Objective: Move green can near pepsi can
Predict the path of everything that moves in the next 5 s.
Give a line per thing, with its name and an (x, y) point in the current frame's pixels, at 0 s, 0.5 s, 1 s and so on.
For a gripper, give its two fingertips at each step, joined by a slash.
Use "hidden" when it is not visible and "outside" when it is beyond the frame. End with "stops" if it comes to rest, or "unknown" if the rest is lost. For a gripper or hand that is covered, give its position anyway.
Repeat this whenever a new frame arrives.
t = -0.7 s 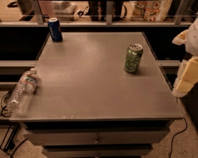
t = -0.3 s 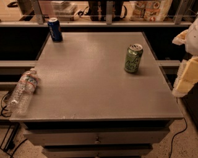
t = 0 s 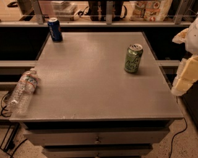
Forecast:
green soda can: (134, 58) (134, 58) (134, 58) (134, 58) (134, 58) (134, 58) (133, 57) (129, 52) (121, 43) (114, 36) (107, 35)
robot gripper: (176, 94)/(174, 88) (167, 87)/(166, 80) (161, 84)/(161, 77) (154, 81)/(154, 75) (143, 73)/(144, 66) (133, 66)/(136, 59) (126, 63)/(130, 55) (121, 57)/(125, 50) (113, 47)/(117, 39) (106, 39)/(110, 32) (100, 37)/(104, 31)

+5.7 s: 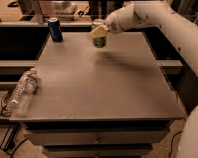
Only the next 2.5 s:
green soda can: (99, 33) (90, 34) (81, 34) (74, 34) (70, 35) (65, 35)
robot gripper: (92, 35)/(96, 29) (83, 34)/(87, 29) (74, 33)/(79, 28) (66, 34)/(71, 28) (60, 35)/(67, 27) (55, 37)/(63, 27)

